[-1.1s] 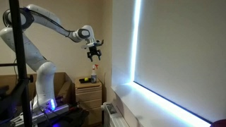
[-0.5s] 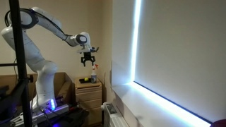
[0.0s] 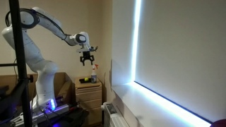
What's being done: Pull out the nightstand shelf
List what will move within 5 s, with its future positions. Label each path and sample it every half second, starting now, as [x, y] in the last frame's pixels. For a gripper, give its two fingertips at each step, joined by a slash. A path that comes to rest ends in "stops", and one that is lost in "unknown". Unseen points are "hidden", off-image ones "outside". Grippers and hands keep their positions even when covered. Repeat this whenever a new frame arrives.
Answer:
gripper: [92, 65]/[85, 66] [83, 81]/[76, 79] [76, 87]/[68, 85] [78, 90]/[71, 88] [85, 89]/[80, 87] [79, 91]/[75, 89] [82, 89]/[79, 86] [86, 89]/[84, 85] [86, 90]/[85, 86] [85, 92]/[85, 88] [85, 92]/[85, 88]

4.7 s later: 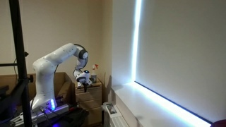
gripper: [85, 92]/[85, 88] [86, 93]/[85, 88] [87, 93]/[86, 88] [89, 93]/[89, 88] [89, 92]/[89, 87] [88, 91]/[88, 86] [89, 92]/[88, 87] [88, 92]/[88, 87] [87, 93]/[87, 88] [89, 93]/[88, 89] [93, 96]/[92, 93]

